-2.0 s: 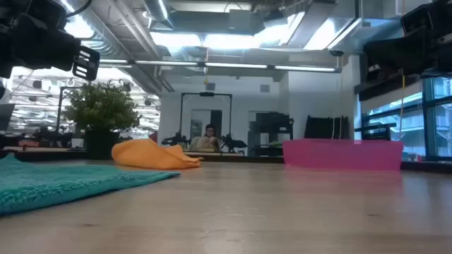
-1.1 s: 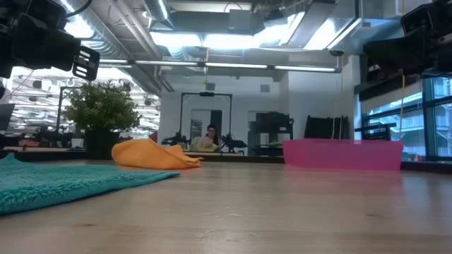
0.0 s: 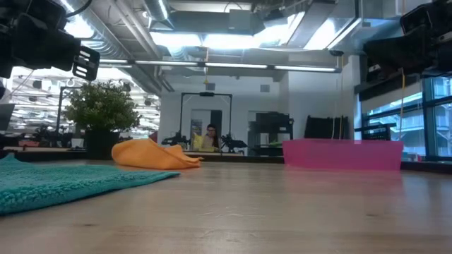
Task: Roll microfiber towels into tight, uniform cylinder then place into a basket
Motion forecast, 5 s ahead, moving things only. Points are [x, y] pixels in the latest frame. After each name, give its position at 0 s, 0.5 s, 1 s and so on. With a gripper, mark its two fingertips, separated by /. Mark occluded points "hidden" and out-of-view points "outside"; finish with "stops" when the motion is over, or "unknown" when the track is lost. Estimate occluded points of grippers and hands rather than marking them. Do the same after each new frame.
robot's left gripper: [77, 43]/[73, 42] [117, 23]/[116, 22] [130, 16]/[130, 14] [152, 26]/[152, 24] [161, 40]/[161, 40] [149, 65]/[149, 65] [147, 89]/[148, 86] [141, 126]/[143, 125] [146, 133]/[147, 133] [145, 145]/[146, 145] [145, 145]/[145, 145]
robot's right gripper: [367, 46]/[364, 48] [365, 47]/[362, 49] [365, 45]/[362, 47] [365, 42]/[363, 43] [366, 36]/[363, 38] [368, 20]/[366, 21] [354, 22]/[352, 23] [350, 27]/[348, 29] stops

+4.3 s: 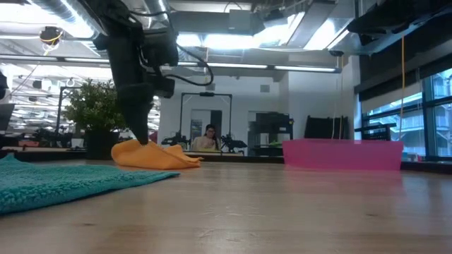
robot's left gripper: [145, 144]/[146, 144] [145, 146]/[145, 145] [145, 145]/[145, 145] [151, 135]/[151, 134] [139, 144]/[140, 144] [148, 143]/[148, 143] [148, 146]/[148, 146] [148, 146]/[147, 145] [139, 158]/[138, 158] [136, 160]/[136, 160] [135, 161]/[135, 160]

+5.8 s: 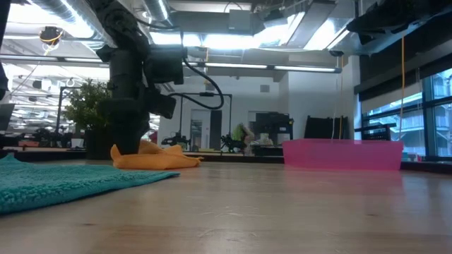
orange microfiber towel: [153, 157] [151, 157] [149, 157] [148, 157] [148, 157] [148, 157] [148, 157] [147, 156] [146, 151] [154, 136] [157, 130]
robot's left gripper: [127, 171]/[126, 171] [143, 147]/[143, 147] [147, 142]/[147, 142] [131, 157]/[131, 157] [133, 158]/[132, 157] [137, 159]/[137, 158] [131, 161]/[130, 160] [124, 159]/[124, 159] [131, 123]/[131, 123] [145, 85]/[145, 85] [168, 67]/[168, 67]
robot's right gripper: [350, 27]/[348, 28] [350, 27]/[348, 28] [350, 26]/[348, 28] [350, 26]/[348, 28] [350, 26]/[348, 28] [350, 26]/[348, 28] [350, 26]/[348, 28] [350, 26]/[348, 28] [347, 25]/[345, 27] [306, 38]/[304, 42] [272, 42]/[270, 47]

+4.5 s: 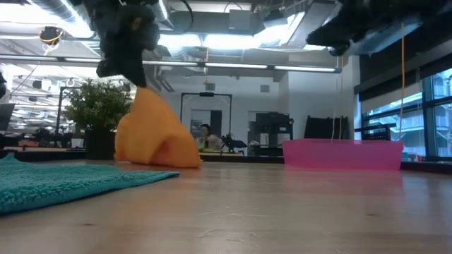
orange microfiber towel: [154, 136] [157, 130] [160, 124] [161, 118] [160, 115] [164, 111] [171, 104] [177, 90] [174, 82] [173, 83] [166, 84]
robot's left gripper: [145, 85]/[145, 85] [168, 67]/[168, 67] [178, 42]/[178, 42] [176, 41]/[176, 41] [175, 36]/[175, 36] [185, 22]/[185, 22] [189, 14]/[189, 14] outside outside outside outside
robot's right gripper: [306, 38]/[304, 42] [272, 42]/[270, 47] [219, 36]/[218, 42] [194, 43]/[193, 48] [194, 41]/[192, 47] [193, 41]/[191, 47] [197, 30]/[192, 37] [202, 33]/[196, 40] [210, 46]/[204, 53] [213, 57]/[208, 65] [215, 73]/[212, 79]

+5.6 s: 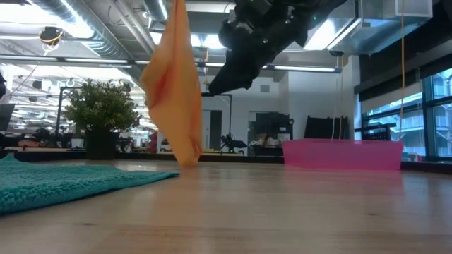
orange microfiber towel: [174, 86] [181, 91] [186, 96] [189, 101] [189, 99] [189, 99] [190, 98] [193, 95] [196, 91] [191, 91] [187, 98]
robot's right gripper: [210, 90]/[211, 93] [208, 106]/[213, 108] [200, 114]/[206, 116] [206, 117]/[213, 118] [208, 122]/[213, 123] [218, 129]/[222, 130] [218, 129]/[221, 129] [216, 133]/[218, 134] [213, 133]/[215, 134] [207, 126]/[207, 126] [218, 115]/[219, 115]

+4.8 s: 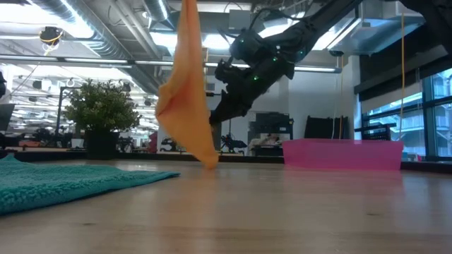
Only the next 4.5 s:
orange microfiber towel: [187, 92] [187, 107] [177, 113] [194, 114] [205, 120] [207, 133] [208, 147] [208, 151] [209, 156] [212, 161]
robot's left gripper: outside [177, 0]/[177, 0] [155, 21]/[155, 21] [159, 42]/[159, 42] [163, 41]/[163, 41] [148, 69]/[148, 69] [124, 99]/[124, 99] [98, 120]/[98, 120] [93, 134]/[93, 134] [108, 139]/[108, 139]
robot's right gripper: [209, 122]/[209, 122] [235, 102]/[235, 102] [258, 61]/[258, 61] [270, 65]/[270, 65] [271, 67]/[271, 67] [287, 97]/[287, 97] [312, 131]/[312, 131] [324, 134]/[324, 134] [326, 133]/[326, 133] [330, 135]/[330, 135]

